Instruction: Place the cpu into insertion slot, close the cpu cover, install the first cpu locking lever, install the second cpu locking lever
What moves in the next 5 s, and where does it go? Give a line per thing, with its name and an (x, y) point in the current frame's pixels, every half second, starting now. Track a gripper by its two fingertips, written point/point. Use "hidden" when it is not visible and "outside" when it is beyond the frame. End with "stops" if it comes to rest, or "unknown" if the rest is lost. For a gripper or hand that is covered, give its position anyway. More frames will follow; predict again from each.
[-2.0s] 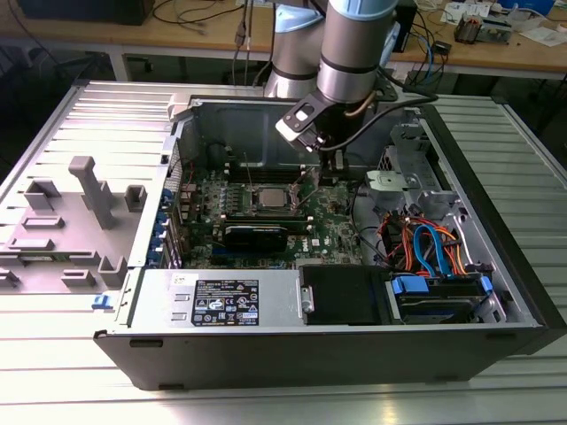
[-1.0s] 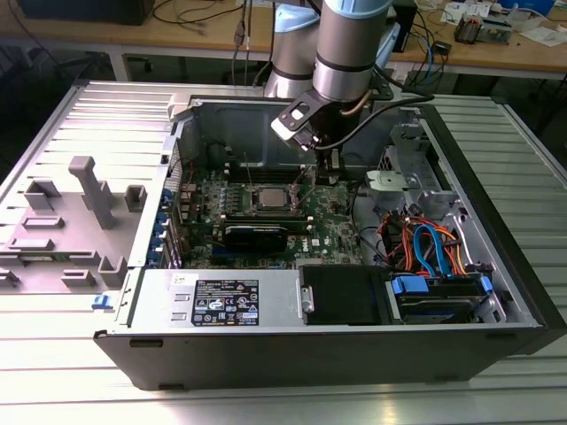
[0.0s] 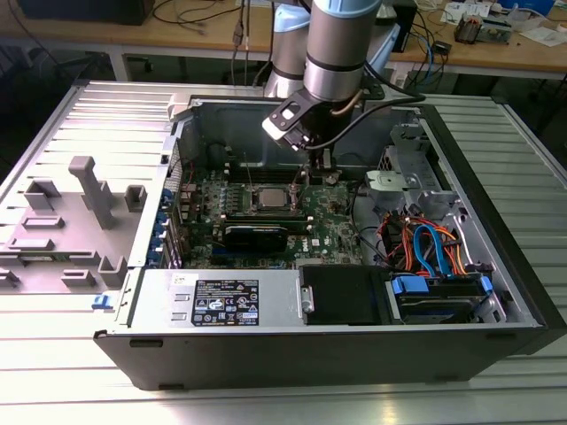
metal CPU socket cover: (299, 187) (298, 186) (296, 186) (294, 186) (291, 186) (275, 195) stops
gripper: (314, 182)/(314, 182) (311, 182)/(311, 182) (308, 182)/(308, 182) (305, 182)/(305, 182) (303, 182)/(303, 182) (300, 182)/(300, 182) (295, 182)/(295, 182) (290, 182)/(290, 182) (283, 182)/(283, 182) (277, 183)/(277, 182) (271, 184)/(271, 183)

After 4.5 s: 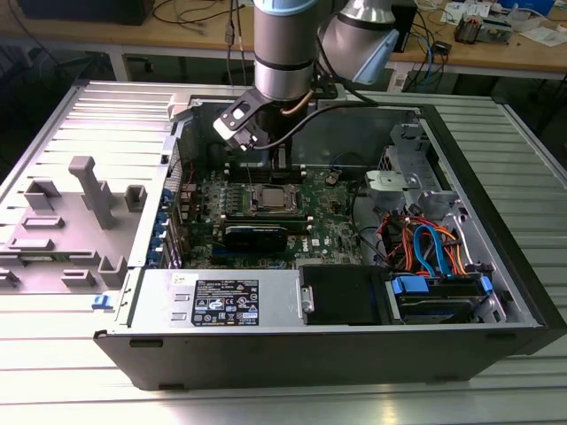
gripper: (277, 183)/(277, 182) (271, 184)/(271, 183) (266, 186)/(266, 186) (263, 190)/(263, 189) (262, 194)/(262, 194) (261, 196)/(261, 196) (261, 197)/(261, 196) (261, 195)/(261, 195) (264, 195)/(264, 195) (272, 195)/(272, 195) (276, 195)/(276, 195)

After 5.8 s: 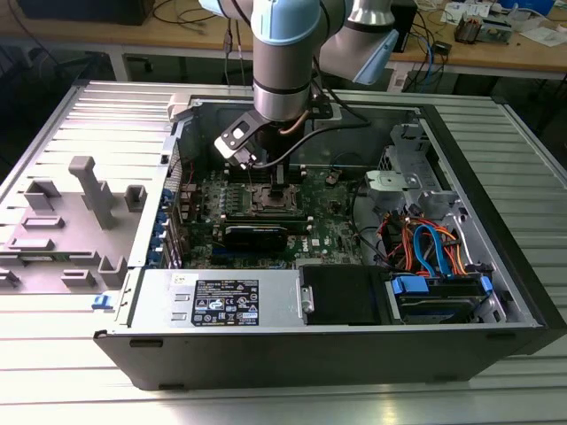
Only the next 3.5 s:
gripper: (276, 195)/(276, 195) (276, 194)/(276, 194) (277, 188)/(277, 188) (277, 184)/(277, 183) stops

